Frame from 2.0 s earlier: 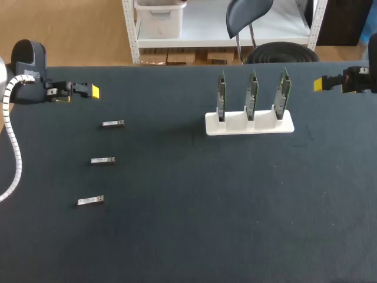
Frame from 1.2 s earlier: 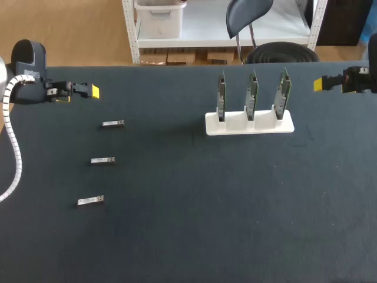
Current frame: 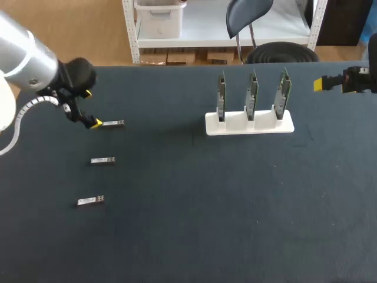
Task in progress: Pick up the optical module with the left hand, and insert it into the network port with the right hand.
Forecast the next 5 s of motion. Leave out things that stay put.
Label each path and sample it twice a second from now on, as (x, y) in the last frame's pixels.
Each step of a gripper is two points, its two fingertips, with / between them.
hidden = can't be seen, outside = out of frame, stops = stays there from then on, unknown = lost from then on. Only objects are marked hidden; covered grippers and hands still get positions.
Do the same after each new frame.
small silver optical module: (113, 124) (113, 124) (113, 124) (113, 124) (113, 124) (114, 123) (119, 78) (127, 42) (154, 35) (180, 29) (201, 32)
robot's left gripper: (87, 96)/(97, 123) (103, 105)/(101, 132) (106, 111)/(106, 135) (105, 116)/(105, 139) (104, 120)/(105, 138) (105, 125)/(105, 128) (109, 94)/(111, 97) (120, 46)/(123, 48) (148, 35)/(150, 36) (179, 38)/(180, 41) (204, 43)/(205, 45)

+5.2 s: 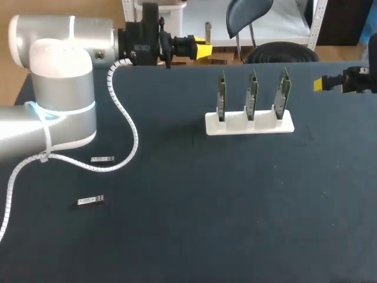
small silver optical module: (208, 35) (220, 49) (226, 55) stops
robot's left gripper: (209, 46)/(210, 49) (221, 58)/(222, 61) (226, 63)/(226, 66) (227, 64)/(228, 67) stops
robot's right gripper: (317, 88)/(343, 89) (317, 88)/(343, 89) (317, 88)/(343, 89) (317, 88)/(343, 89) (317, 88)/(343, 89) (315, 79)/(340, 78) (294, 63)/(313, 49) (267, 64)/(274, 42) (256, 62)/(252, 40) (247, 61)/(238, 45) (239, 58)/(231, 43)

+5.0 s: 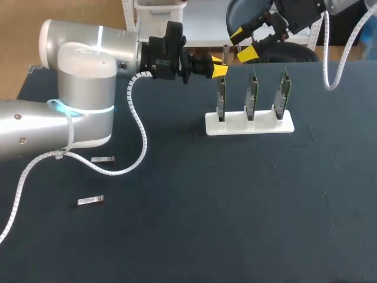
robot's left gripper: (225, 66)/(226, 69) (225, 66)/(226, 69) (225, 66)/(226, 69) (225, 66)/(226, 69) (225, 66)/(226, 69) (225, 66)/(226, 70) (221, 54)/(226, 73) (208, 62)/(213, 82) (208, 73)/(210, 93) (209, 76)/(212, 96) (209, 77)/(212, 97)
robot's right gripper: (239, 58)/(231, 43) (232, 60)/(226, 44) (228, 59)/(222, 43) (226, 60)/(221, 44) (225, 55)/(223, 49) (225, 53)/(224, 51) stops

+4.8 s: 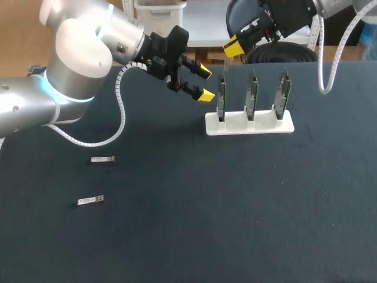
small silver optical module: (227, 60) (226, 60) (224, 66) (224, 68) (222, 70) (222, 70) (224, 71) (223, 71) (224, 72) (223, 73) (222, 78)
robot's right gripper: (226, 52)/(226, 50) (225, 54)/(224, 51) (223, 60)/(222, 57) (223, 64)/(223, 61) (220, 64)/(219, 61) (219, 64)/(218, 61) (222, 66)/(221, 63) (222, 66)/(221, 63) (221, 65)/(221, 61) (221, 67)/(221, 64) (221, 69)/(220, 64)

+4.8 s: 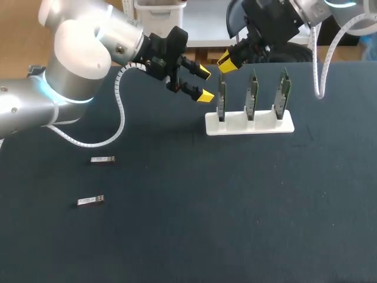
small silver optical module: (223, 74) (222, 83) stops
robot's right gripper: (221, 68)/(220, 65) (222, 70)/(220, 58) (228, 68)/(225, 57) (223, 68)/(223, 67) (222, 70)/(222, 69) (219, 72)/(219, 72) (220, 75)/(219, 75) (219, 74)/(219, 74) (222, 60)/(222, 60) (248, 59)/(248, 59) (272, 64)/(272, 64)

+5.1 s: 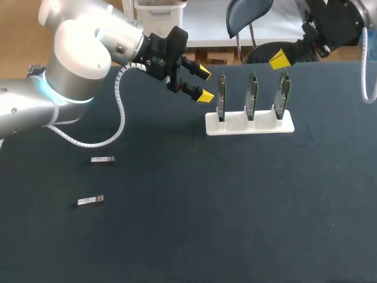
robot's left gripper: (209, 77)/(211, 97) (209, 77)/(211, 97) (209, 77)/(211, 97) (209, 77)/(211, 97) (208, 77)/(211, 98) (187, 78)/(190, 100) (145, 96)/(148, 120) (114, 119)/(116, 149) (96, 137)/(96, 169) (97, 141)/(95, 170) (96, 148)/(94, 177)
robot's right gripper: (272, 65)/(272, 65) (270, 69)/(270, 69) (271, 72)/(271, 72) (271, 74)/(269, 71) (273, 81)/(266, 65) stops

